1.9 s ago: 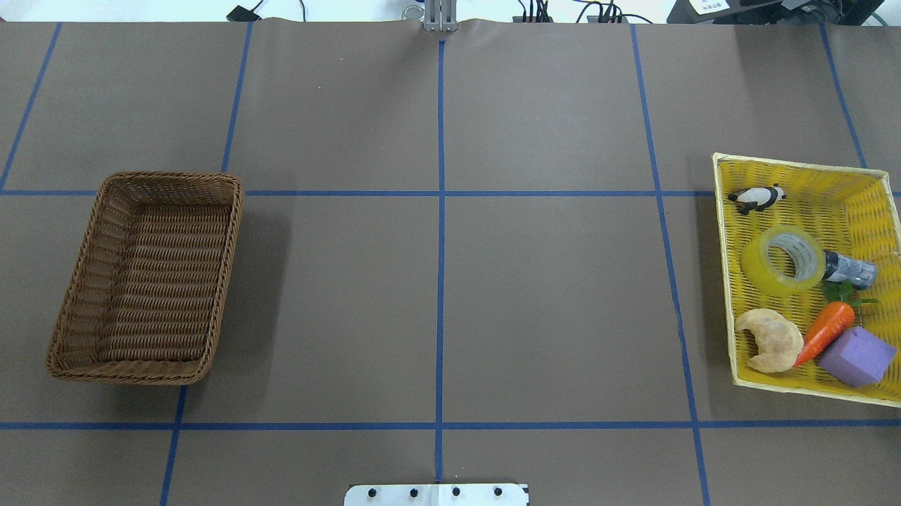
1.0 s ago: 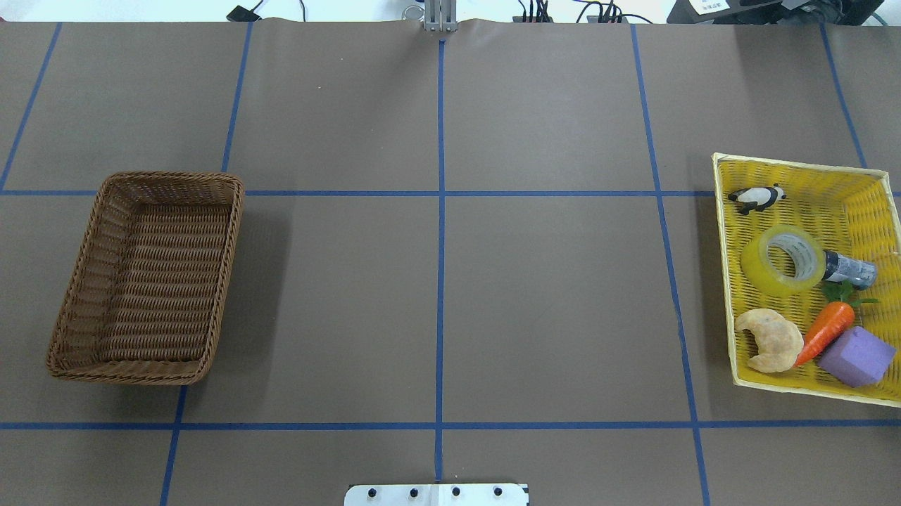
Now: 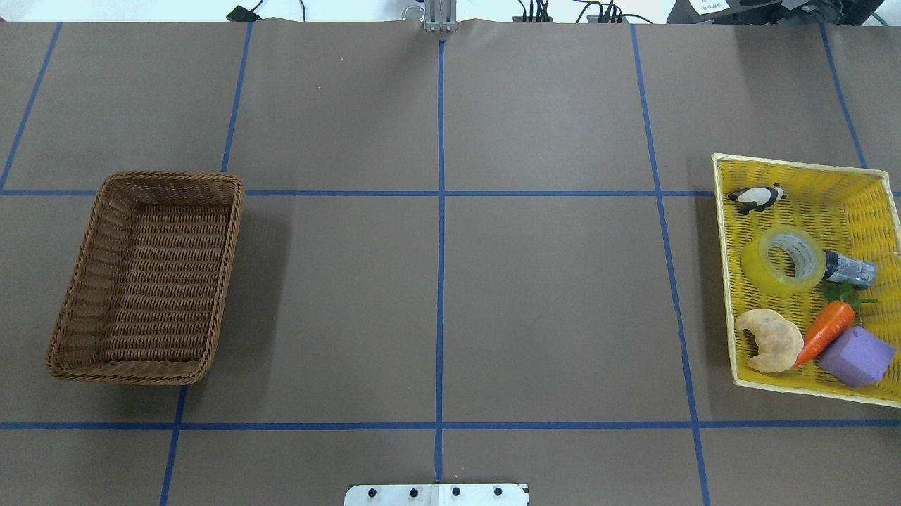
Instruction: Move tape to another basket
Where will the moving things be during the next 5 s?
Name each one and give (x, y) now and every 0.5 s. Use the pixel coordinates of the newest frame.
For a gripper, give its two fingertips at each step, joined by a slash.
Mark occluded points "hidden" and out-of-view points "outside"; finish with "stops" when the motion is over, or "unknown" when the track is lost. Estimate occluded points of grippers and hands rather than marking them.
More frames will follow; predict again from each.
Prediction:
yellow tape roll: (783, 261) (783, 261) (783, 261) (783, 261) (783, 261) (783, 261) (783, 261) (783, 261) (782, 262) (780, 253) (781, 226)
robot's right gripper: outside outside outside outside (863, 197)/outside (815, 227)/(848, 201) (794, 239)/(825, 212) (788, 247)/(817, 220) (779, 259)/(806, 232) (777, 252)/(786, 243) (788, 227)/(794, 221)

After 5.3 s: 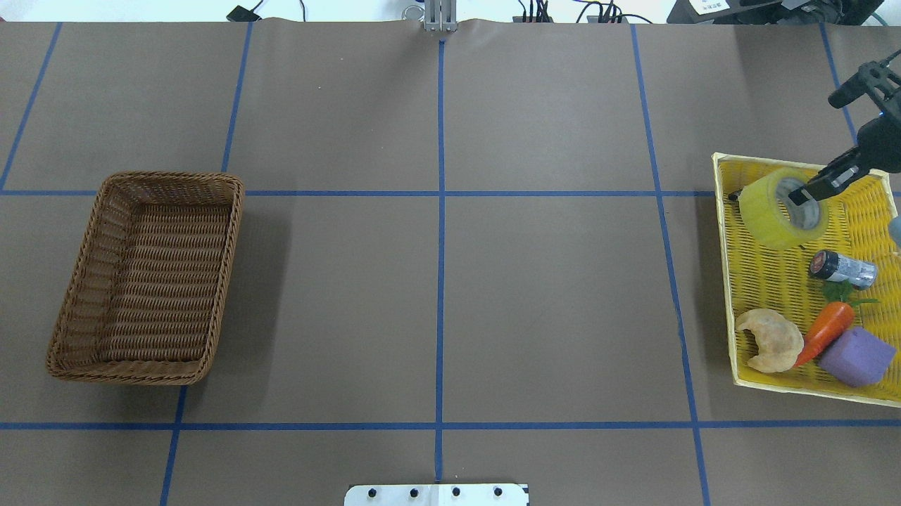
yellow tape roll: (781, 209) (702, 172) (605, 145) (538, 170) (470, 196) (432, 229) (402, 249) (372, 283) (355, 310) (362, 306) (364, 302)
robot's left gripper: outside outside outside outside outside outside (52, 114)/(30, 61) (169, 150)/(155, 93) (271, 211)/(268, 160) (309, 247)/(306, 197) (328, 267)/(326, 219)
robot's right gripper: (790, 200)/(796, 194) (720, 144)/(729, 140) (621, 146)/(631, 145) (534, 178)/(544, 179) (485, 201)/(495, 204) (446, 234)/(454, 237) (418, 254)/(426, 256) (387, 285)/(395, 286) (372, 312)/(381, 312) (380, 305)/(388, 305) (382, 302)/(390, 302)

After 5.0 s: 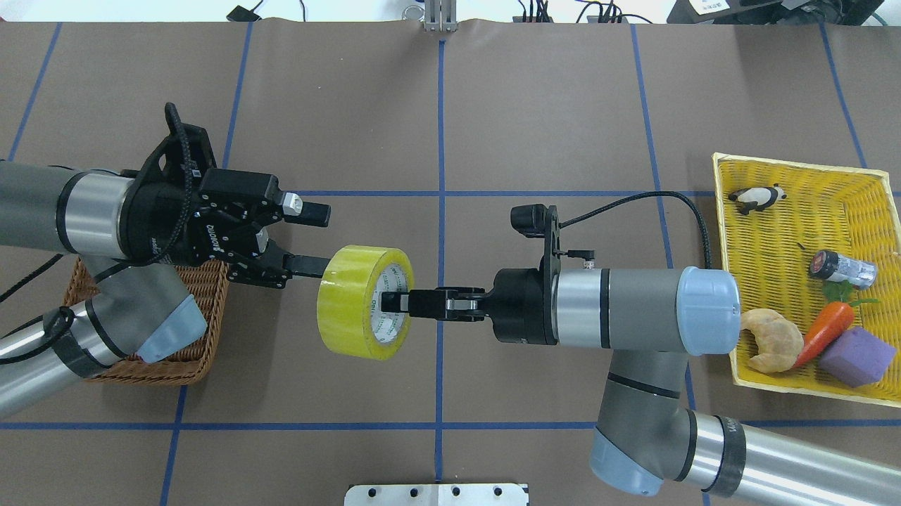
yellow tape roll: (365, 302) (365, 302) (365, 302) (365, 302) (364, 303) (359, 308) (355, 311) (351, 313) (337, 275) (313, 221) (209, 95)
robot's left gripper: (330, 268)/(328, 220) (346, 279)/(344, 235) (361, 296)/(360, 256) (367, 300)/(367, 267) (369, 298)/(369, 271) (369, 298)/(369, 272) (368, 296)/(368, 276) (366, 296)/(366, 284) (362, 290)/(362, 279) (329, 201)/(329, 190) (222, 81)/(223, 73)
robot's right gripper: (382, 302)/(390, 302) (382, 303)/(391, 303) (383, 302)/(391, 302) (383, 302)/(391, 302) (382, 303)/(390, 303) (377, 301)/(392, 301) (375, 300)/(405, 301) (385, 304)/(419, 305) (438, 275)/(467, 277) (552, 159)/(578, 163) (650, 69)/(686, 62)

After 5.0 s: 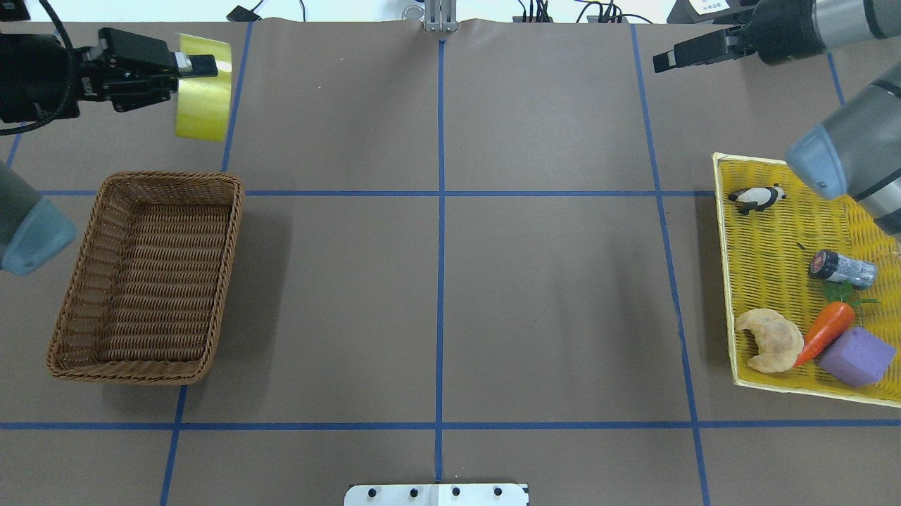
yellow tape roll: (203, 87) (99, 71) (81, 144) (83, 208) (115, 260) (133, 271) (147, 278) stops
robot's left gripper: (215, 76)/(216, 68) (113, 59)/(122, 56) (86, 129)/(98, 127) (114, 216)/(129, 215) (146, 257)/(160, 257) (164, 269)/(177, 268) (143, 262)/(191, 261) (13, 179)/(81, 184) outside outside outside
robot's right gripper: (656, 66)/(693, 59) (750, 59)/(794, 42) (818, 108)/(865, 88) (879, 159)/outside outside outside outside outside outside outside outside

